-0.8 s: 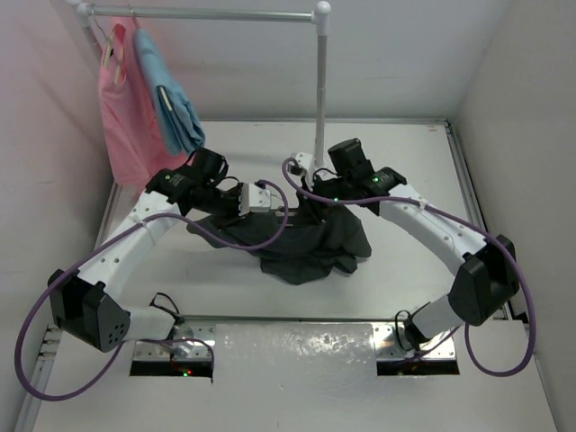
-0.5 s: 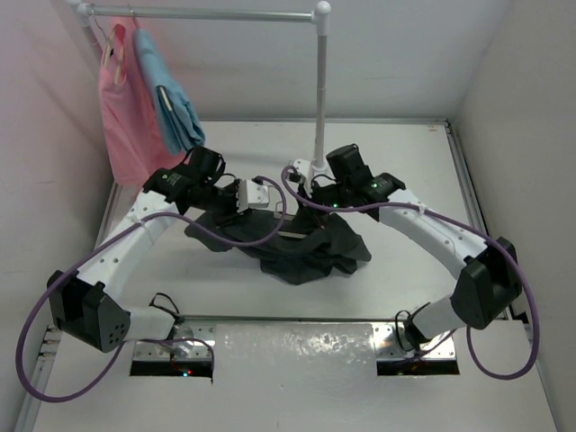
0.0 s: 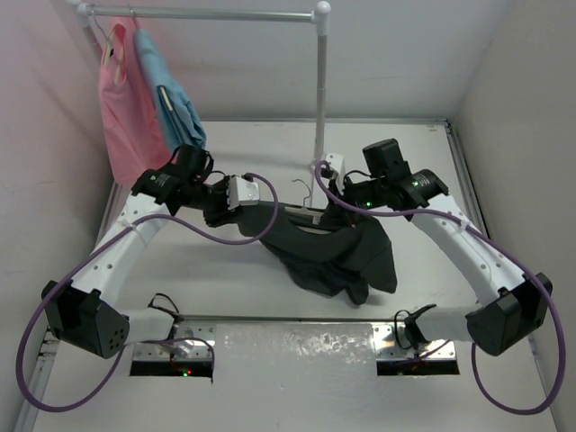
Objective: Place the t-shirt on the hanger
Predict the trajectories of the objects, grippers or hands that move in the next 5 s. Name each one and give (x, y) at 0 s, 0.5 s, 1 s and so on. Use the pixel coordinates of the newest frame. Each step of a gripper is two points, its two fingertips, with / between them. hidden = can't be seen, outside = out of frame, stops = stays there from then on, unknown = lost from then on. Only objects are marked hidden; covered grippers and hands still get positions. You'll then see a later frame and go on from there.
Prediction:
dark gray t-shirt: (322, 247) (326, 247) (329, 246) (330, 241) (327, 230) (323, 193) (298, 137) (286, 100) (287, 91) (290, 93) (295, 105)
cream clothes hanger: (305, 215) (314, 212) (318, 212) (319, 203) (323, 186) (300, 128) (294, 66) (294, 36) (291, 37) (293, 44) (299, 54)
robot's left gripper: (237, 207)/(238, 220) (240, 207)/(241, 215) (251, 211)/(252, 229) (254, 219)/(255, 220) (229, 199)/(229, 201) (192, 168)/(219, 187) (186, 183)/(216, 199) (186, 193)/(216, 208) (186, 197)/(216, 212) stops
robot's right gripper: (320, 222)/(320, 221) (330, 218)/(330, 217) (337, 218)/(337, 217) (339, 208)/(340, 207) (351, 196)/(351, 196) (313, 134)/(314, 134) (295, 87)/(295, 86) (299, 59)/(300, 59) (293, 65)/(294, 65) (287, 80)/(309, 72) (336, 77)/(379, 60)

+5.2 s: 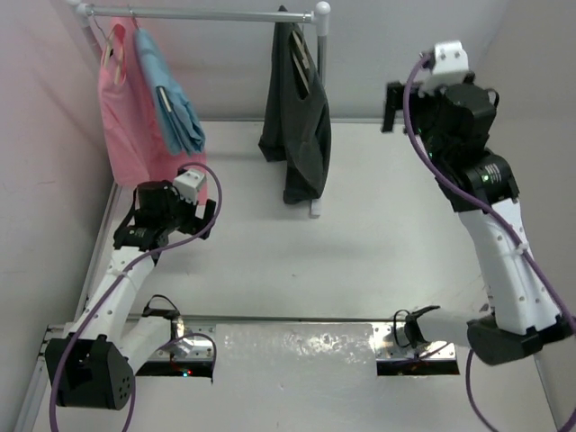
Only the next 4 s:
dark gray t-shirt: (296, 110) (298, 110) (299, 111) (302, 111) (305, 111) (309, 117) (304, 128) stops
cream clothes hanger: (301, 58) (302, 58) (302, 58) (304, 60) (307, 62) (308, 66) (305, 65) stops
robot's left gripper: (184, 207)/(214, 220) (168, 216)/(200, 229) (210, 110)/(237, 137) (293, 51)/(320, 72) (295, 31)/(312, 42) (291, 61)/(301, 69) (275, 75)/(292, 94) (198, 149)/(226, 163) (166, 234)/(191, 245)
robot's right gripper: (388, 104)/(433, 98) (383, 226)/(404, 227) (343, 147)/(361, 136) (337, 134)/(350, 125) (338, 129)/(342, 127) (346, 135)/(347, 135) (339, 153)/(348, 145) (378, 209)/(410, 209) (388, 248)/(419, 255)

